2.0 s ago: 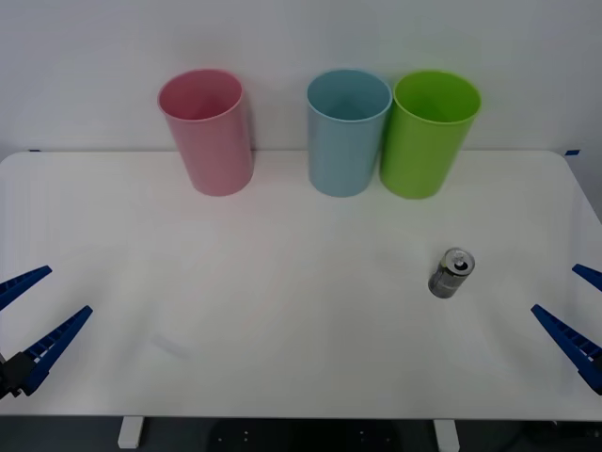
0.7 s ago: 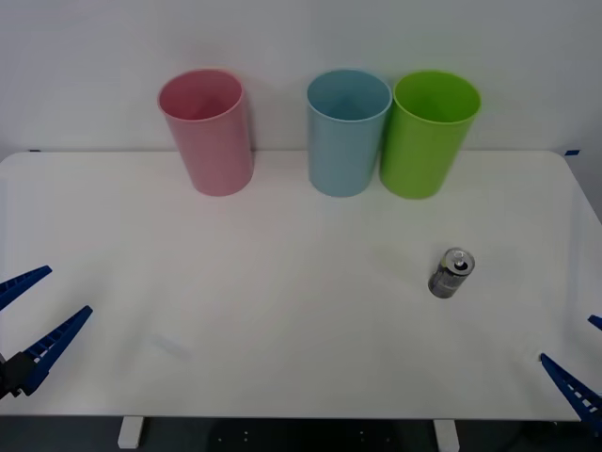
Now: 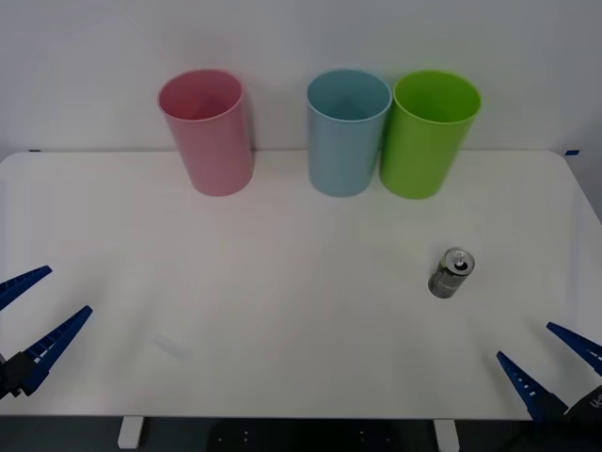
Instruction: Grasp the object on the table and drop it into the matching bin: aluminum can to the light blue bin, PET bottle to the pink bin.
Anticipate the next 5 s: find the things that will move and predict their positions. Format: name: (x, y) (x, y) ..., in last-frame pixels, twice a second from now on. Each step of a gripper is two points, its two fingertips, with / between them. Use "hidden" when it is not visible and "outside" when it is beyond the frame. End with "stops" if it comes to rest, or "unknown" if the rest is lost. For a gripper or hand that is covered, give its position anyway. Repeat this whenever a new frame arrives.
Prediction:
black and silver aluminum can: (451, 273) (451, 273) (451, 273) (451, 273) (451, 273) (451, 273) (450, 266) (449, 260) (448, 250) (447, 215) (446, 167)
right gripper: (499, 353)/(548, 325) (472, 335)/(522, 311) (448, 311)/(499, 291) (435, 295)/(487, 277) (423, 279)/(475, 265) (416, 270)/(467, 255) (421, 262)/(464, 251) (425, 255)/(462, 247) (429, 244)/(459, 239) (426, 211)/(458, 206) (423, 162)/(456, 157)

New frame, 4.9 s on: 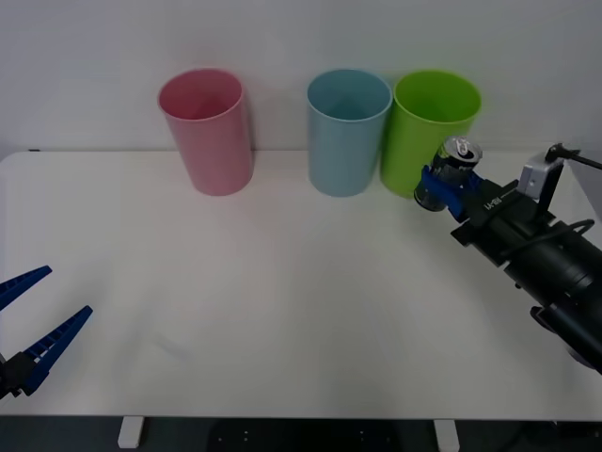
black and silver aluminum can: (448, 173) (434, 123) (409, 96) (384, 70) (358, 44) (355, 42) (348, 98) hidden hidden hidden hidden
right gripper: (425, 169)/(458, 164) (411, 120)/(445, 114) (387, 93)/(420, 88) (363, 68)/(394, 63) (339, 42)/(368, 39) (336, 40)/(364, 36) (328, 38)/(367, 34) (321, 39)/(377, 33) (334, 48)/(389, 39) (362, 84)/(417, 66) (408, 146)/(459, 115)

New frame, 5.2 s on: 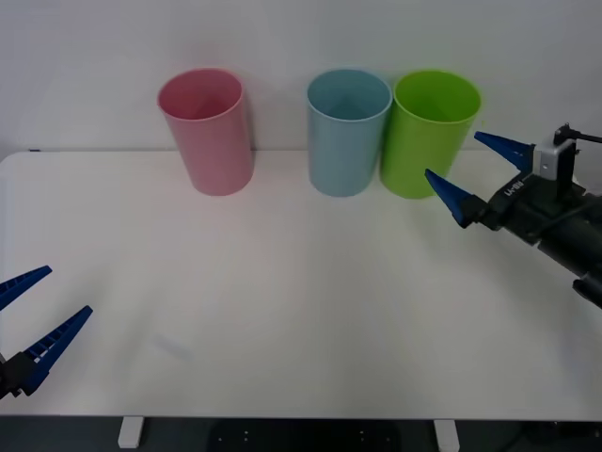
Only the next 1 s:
right gripper: (426, 171)/(476, 135) (476, 244)/(524, 196) (503, 295)/(549, 240)

